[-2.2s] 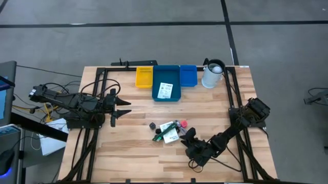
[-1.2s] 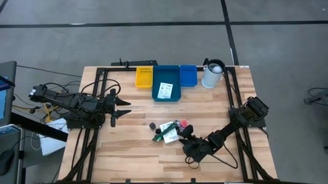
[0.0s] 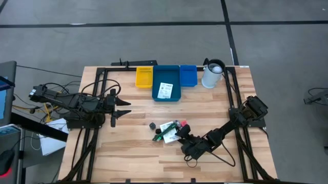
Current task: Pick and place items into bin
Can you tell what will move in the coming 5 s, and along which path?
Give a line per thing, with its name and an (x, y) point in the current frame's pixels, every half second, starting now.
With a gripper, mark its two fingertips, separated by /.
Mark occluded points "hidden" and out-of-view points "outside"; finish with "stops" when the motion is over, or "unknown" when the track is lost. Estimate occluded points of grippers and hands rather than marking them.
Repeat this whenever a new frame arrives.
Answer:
white labeled box: (169, 132) (169, 132) (169, 132) (168, 130) (166, 127) (163, 124) (162, 113) (161, 89) (163, 85) (165, 85) (165, 89)
green cable bundle: (165, 132) (164, 131) (164, 130) (163, 128) (161, 126) (160, 124) stops
robot's right gripper: (177, 139)/(175, 134) (177, 139)/(176, 136) (176, 138)/(176, 136) (176, 136)/(175, 134) (175, 135)/(175, 135) (173, 133)/(173, 132) (168, 118)/(167, 117) (164, 95)/(164, 94) (171, 87)/(171, 86) (171, 89)/(170, 88) (172, 87)/(170, 85)

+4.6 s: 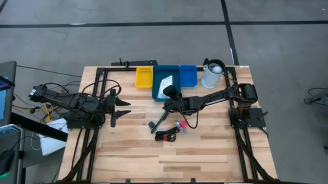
robot's right gripper: (171, 89)/(170, 88) (173, 86)/(170, 84) (175, 81)/(172, 77) (177, 82)/(174, 79) (185, 86)/(185, 83) (184, 103)/(187, 99) (193, 114)/(197, 110) (195, 118)/(199, 114) (193, 120)/(196, 116) (190, 123)/(192, 120) (190, 125)/(190, 121)

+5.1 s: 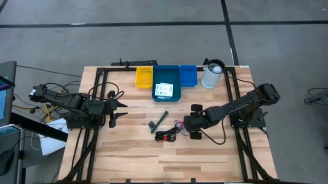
robot's right gripper: (190, 125)/(190, 120) (190, 122)/(189, 113) (186, 122)/(185, 114) (187, 123)/(186, 115) (187, 125)/(186, 117) (186, 127)/(183, 119) (185, 127)/(183, 120) (185, 126)/(183, 121) (186, 126)/(184, 120) (188, 125)/(186, 120) (188, 120)/(186, 115)

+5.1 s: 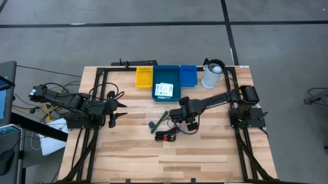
pink cube: hidden hidden hidden (184, 70) (186, 76) hidden hidden (187, 80) stops
robot's left gripper: (127, 107)/(128, 113) (127, 107)/(128, 113) (127, 107)/(128, 113) (127, 107)/(128, 113) (127, 107)/(128, 113) (127, 107)/(128, 113) (127, 105)/(128, 110) (130, 102)/(131, 108) (137, 96)/(139, 102) (147, 108)/(147, 114) (148, 110)/(148, 115)
robot's right gripper: (188, 117)/(186, 112) (187, 95)/(186, 91) (189, 76)/(190, 72) (189, 71)/(190, 66) (190, 75)/(190, 71) (197, 90)/(198, 86) (198, 108)/(198, 105) (199, 120)/(199, 116) (201, 124)/(201, 120) (198, 124)/(198, 120) (195, 127)/(196, 123)

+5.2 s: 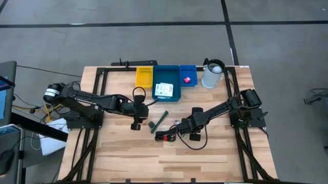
robot's left gripper: (148, 112)/(147, 118) (148, 111)/(147, 120) (148, 114)/(144, 124) (151, 115)/(147, 124) (153, 116)/(148, 125) (153, 117)/(148, 126) (153, 117)/(148, 126) (154, 120)/(148, 128) (154, 122)/(148, 130) stops

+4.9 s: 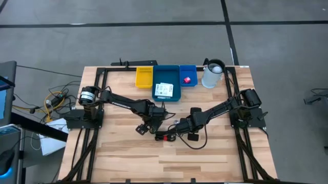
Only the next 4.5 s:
dark gray cube: hidden hidden hidden hidden hidden (165, 98) (163, 84) (165, 85) (168, 87) (168, 88)
robot's left gripper: (154, 123)/(148, 129) (153, 124)/(149, 128) (152, 122)/(149, 125) (152, 119)/(149, 123) (156, 117)/(154, 120) (165, 95)/(164, 101) (160, 78)/(160, 85) (165, 84)/(165, 90) stops
robot's right gripper: (193, 126)/(193, 123) (193, 126)/(193, 123) (193, 126)/(193, 123) (193, 128)/(194, 124) (191, 124)/(192, 120) (184, 108)/(184, 104) (188, 88)/(192, 85) (206, 91)/(208, 89) (198, 105)/(198, 104) (188, 101)/(189, 99)

